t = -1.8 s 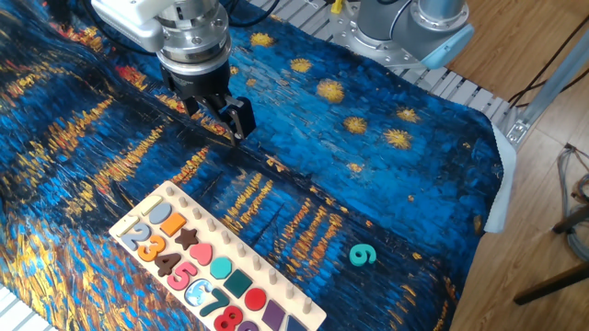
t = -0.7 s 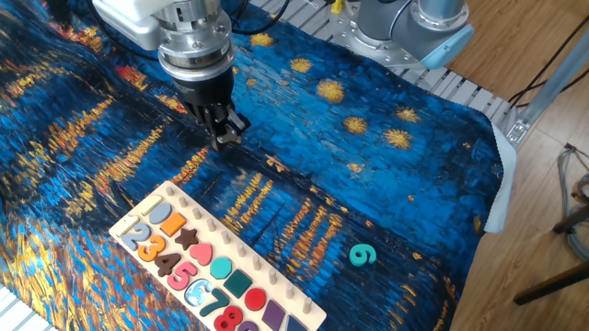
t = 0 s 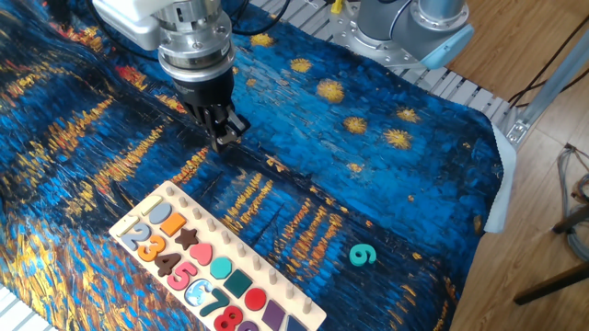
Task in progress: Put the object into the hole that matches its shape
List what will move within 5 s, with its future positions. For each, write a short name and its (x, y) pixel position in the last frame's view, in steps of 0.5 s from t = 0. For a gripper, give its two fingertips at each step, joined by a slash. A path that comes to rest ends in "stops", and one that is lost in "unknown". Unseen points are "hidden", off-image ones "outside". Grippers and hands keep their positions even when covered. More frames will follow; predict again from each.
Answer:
gripper: (221, 147)/(221, 146) (221, 147)/(221, 146) (221, 147)/(220, 146) (221, 147)/(220, 146) (221, 147)/(220, 146) (221, 147)/(220, 146) (221, 147)/(220, 146) (221, 147)/(220, 147) (220, 147)/(220, 147) (220, 143)/(216, 141) (219, 144)/(211, 138)

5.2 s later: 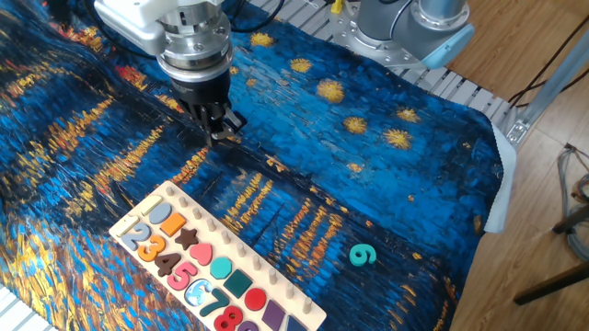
gripper: (220, 144)/(209, 138) (225, 147)/(210, 137) (227, 148)/(213, 139) (231, 151)/(216, 141) (241, 159)/(224, 147) (263, 152)/(222, 127) (261, 152)/(250, 146) (254, 148)/(252, 147) (253, 164)/(249, 161) (270, 178)/(259, 170) (279, 179)/(264, 169)

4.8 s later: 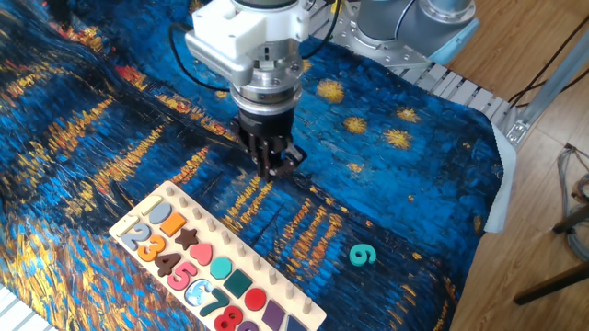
gripper: (273, 178)/(264, 172) (295, 177)/(263, 162) (309, 192)/(275, 176) (336, 219)/(303, 200) (348, 226)/(314, 208) (362, 228)/(325, 212) (374, 246)/(338, 229) (374, 251)/(339, 234) (383, 243)/(347, 227) (389, 244)/(354, 227) (384, 256)/(351, 239)

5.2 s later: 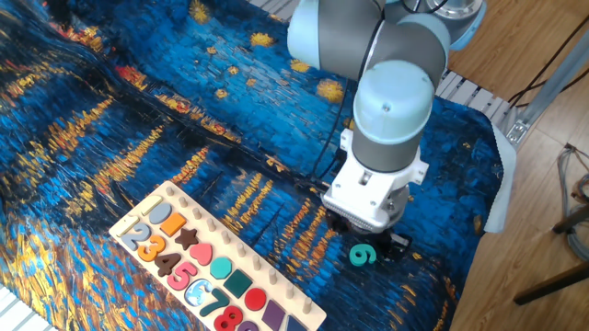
teal number 6 piece: (363, 255) (362, 255) (359, 253) (358, 252) (356, 251) (347, 246) (333, 239) (318, 233) (315, 235) (310, 237) (278, 239)
gripper: (381, 259)/(349, 242) (378, 262)/(347, 245) (375, 261)/(347, 245) (373, 259)/(349, 245) (368, 255)/(353, 246) (363, 252)/(353, 245) (348, 237)/(342, 234) (324, 230)/(323, 229) (324, 236)/(321, 235) (318, 237)/(317, 237) (284, 233)/(283, 233)

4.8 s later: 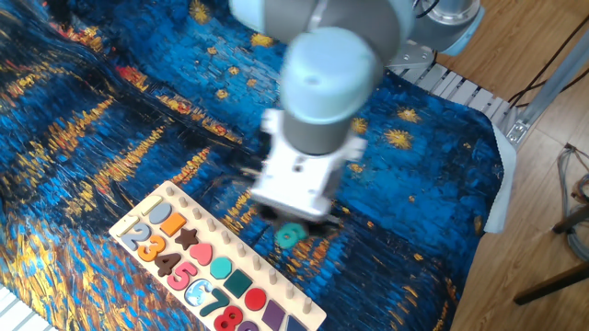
teal number 6 piece: (290, 235) (261, 245) (247, 249) (243, 251) (241, 254) (240, 255) (228, 248) (207, 253) (201, 257) (200, 260) (199, 279)
gripper: (298, 233)/(297, 233) (261, 243)/(260, 243) (252, 246)/(252, 246) (247, 249)/(246, 249) (246, 251)/(245, 251) (245, 257)/(244, 257) (233, 248)/(232, 247) (209, 251)/(208, 251) (207, 257)/(206, 257) (207, 260)/(206, 260) (206, 279)/(205, 279)

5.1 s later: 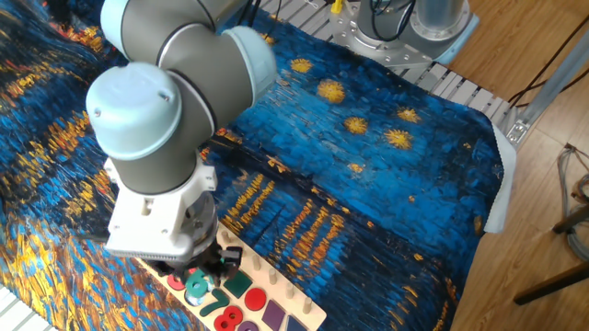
teal number 6 piece: (199, 283) (195, 289) (191, 295) (193, 293) (194, 291) (196, 290) stops
gripper: (205, 280)/(205, 280) (200, 292)/(199, 292) (196, 296)/(195, 296) (197, 293)/(197, 293) (199, 291)/(198, 291) (201, 290)/(201, 290) (206, 289)/(201, 289) (212, 289)/(198, 289) (214, 287)/(193, 288) stops

